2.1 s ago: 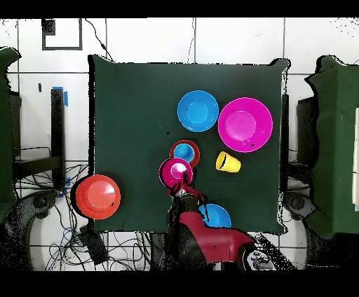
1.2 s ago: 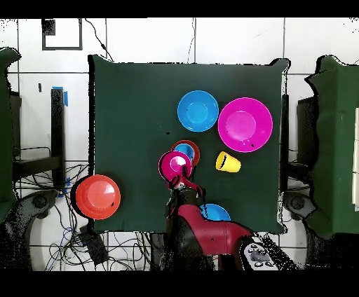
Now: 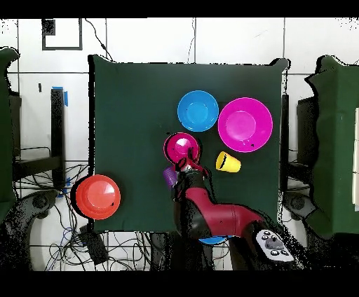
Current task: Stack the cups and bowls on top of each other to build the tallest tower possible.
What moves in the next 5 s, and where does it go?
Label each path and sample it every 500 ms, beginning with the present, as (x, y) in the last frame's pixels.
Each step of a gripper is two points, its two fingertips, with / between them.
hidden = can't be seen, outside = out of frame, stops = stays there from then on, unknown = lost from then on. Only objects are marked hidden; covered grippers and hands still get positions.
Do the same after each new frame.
small pink bowl: (182, 148) (182, 146) (178, 145) (178, 143) (181, 141) (183, 139) (182, 142) (182, 142) (185, 141) (187, 141) (189, 140)
gripper: (192, 150)/(192, 150) (193, 148)/(193, 148) (190, 147)/(190, 147) (188, 146)/(188, 146) (191, 143)/(191, 143) (194, 140)/(194, 140) (192, 143)/(192, 143) (192, 144)/(192, 144) (195, 143)/(195, 143) (197, 142)/(197, 142) (199, 142)/(199, 142)

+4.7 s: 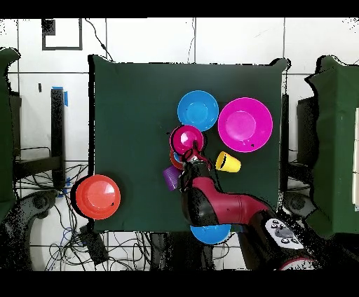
small pink bowl: (187, 141) (190, 140) (191, 140) (186, 140) (178, 139) (177, 139) (183, 144) (184, 152) (177, 160) (171, 164) (173, 161)
gripper: (197, 142)/(197, 142) (200, 142)/(200, 142) (200, 143)/(200, 143) (195, 143)/(195, 143) (187, 141)/(187, 141) (187, 141)/(187, 141) (192, 145)/(192, 145) (194, 156)/(194, 156) (185, 165)/(185, 165) (179, 168)/(179, 168) (183, 165)/(183, 165)

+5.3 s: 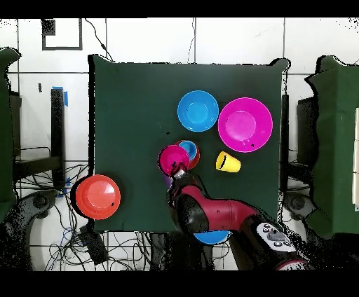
small pink bowl: (174, 160) (174, 159) (173, 157) (174, 156) (177, 153) (181, 148) (185, 148) (182, 150) (184, 152) (193, 150) (196, 151)
gripper: (184, 164)/(184, 164) (184, 163)/(184, 163) (183, 162)/(183, 162) (184, 160)/(184, 160) (186, 157)/(186, 157) (193, 152)/(193, 152) (195, 153)/(195, 153) (192, 155)/(192, 155) (194, 156)/(194, 156) (203, 154)/(203, 154) (205, 155)/(205, 155)

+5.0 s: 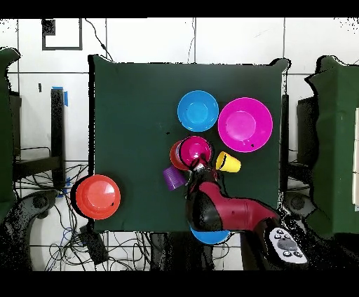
small pink bowl: (196, 151) (191, 153) (191, 154) (195, 155) (188, 151) (181, 148) (183, 143) (186, 140) (178, 139) (168, 142) (165, 144)
small red bowl: (185, 155) (185, 155) (185, 155) (185, 155) (184, 155) (184, 153) (182, 152) (177, 149) (172, 147) (169, 145) (169, 145)
gripper: (205, 155)/(205, 155) (201, 156)/(201, 156) (201, 157)/(201, 157) (204, 159)/(204, 159) (198, 155)/(198, 155) (190, 151)/(190, 151) (192, 147)/(192, 147) (194, 144)/(194, 144) (185, 143)/(185, 143) (173, 148)/(173, 148) (170, 150)/(170, 150)

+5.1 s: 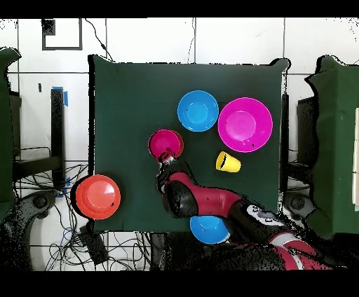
small pink bowl: (164, 144) (165, 147) (168, 146) (175, 145) (177, 142) (177, 137) (171, 136) (168, 136) (168, 136) (163, 140) (156, 146)
gripper: (170, 150)/(170, 150) (172, 151)/(172, 151) (177, 151)/(177, 151) (184, 149)/(184, 149) (186, 146)/(186, 146) (186, 143)/(186, 143) (179, 141)/(179, 141) (177, 141)/(177, 141) (177, 141)/(177, 141) (172, 145)/(172, 145) (166, 150)/(166, 150)

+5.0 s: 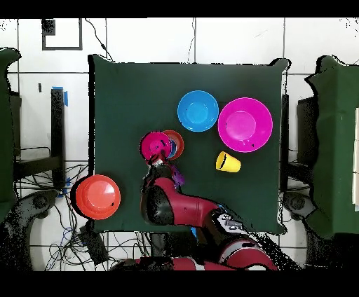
small pink bowl: (156, 146) (164, 147) (174, 147) (171, 149) (165, 151) (166, 152) (168, 153) (168, 155) (169, 155) (172, 155) (175, 151)
gripper: (165, 151)/(165, 151) (174, 153)/(174, 153) (183, 153)/(183, 153) (178, 156)/(178, 156) (173, 157)/(173, 157) (174, 158)/(174, 158) (178, 160)/(178, 160) (177, 161)/(177, 161) (176, 160)/(176, 160) (180, 160)/(180, 160) (184, 157)/(184, 157)

